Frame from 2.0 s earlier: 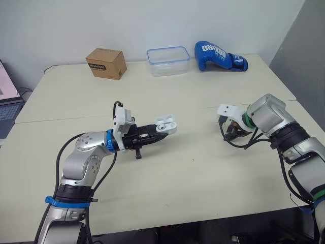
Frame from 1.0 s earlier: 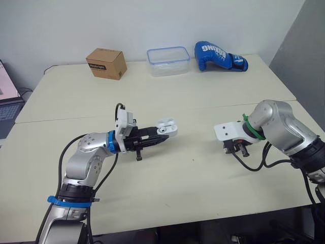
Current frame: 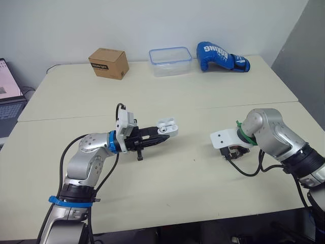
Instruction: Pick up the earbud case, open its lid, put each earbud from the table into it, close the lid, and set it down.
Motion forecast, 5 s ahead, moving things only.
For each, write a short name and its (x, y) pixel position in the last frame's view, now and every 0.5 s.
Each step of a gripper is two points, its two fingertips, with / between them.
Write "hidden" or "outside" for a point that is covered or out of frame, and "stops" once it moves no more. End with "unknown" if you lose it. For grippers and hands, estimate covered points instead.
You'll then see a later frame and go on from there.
white earbud: hidden hidden hidden hidden hidden hidden (193, 130) (176, 119) (174, 121) (173, 123) (173, 127)
right gripper: (223, 154)/(224, 146) (222, 154)/(223, 147) (221, 154)/(221, 150) (221, 154)/(221, 151) (220, 153)/(221, 150) (218, 151)/(219, 148) (190, 133)/(192, 129) (173, 122)/(176, 117) (170, 124)/(174, 119) (169, 125)/(174, 120) (165, 132)/(181, 113)

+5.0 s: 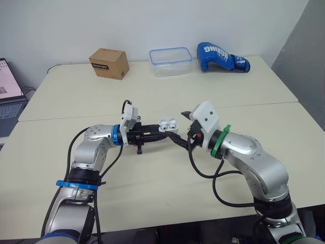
white earbud case: (168, 127) (168, 127) (169, 130) (168, 131) (168, 131) (169, 132) (169, 132) (167, 134) (166, 135) (164, 135) (168, 134)
left gripper: (169, 134)/(167, 127) (170, 135)/(167, 127) (171, 137)/(168, 129) (170, 140)/(167, 132) (170, 139)/(168, 132) (171, 140)/(168, 133) (171, 140)/(168, 133) (169, 141)/(166, 133) (167, 141)/(165, 133) (166, 140)/(163, 133) (170, 137)/(168, 133)
right gripper: (165, 132)/(181, 113) (168, 120)/(182, 100) (171, 118)/(181, 100) (170, 113)/(182, 101) (173, 114)/(183, 105) (177, 116)/(179, 114) (167, 127)/(168, 124) (167, 126)/(168, 123) (167, 125)/(168, 123) (179, 123)/(180, 121) (198, 126)/(199, 124)

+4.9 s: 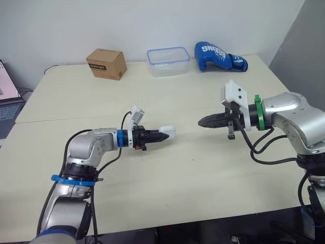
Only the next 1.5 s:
white earbud case: (167, 133) (172, 140) (171, 140) (168, 139)
left gripper: (170, 136)/(167, 132) (174, 142)/(172, 139) (174, 143)/(171, 139) (156, 146)/(152, 143)
right gripper: (198, 124)/(199, 122) (197, 132)/(199, 130) (194, 133)/(196, 131) (195, 133)/(196, 131)

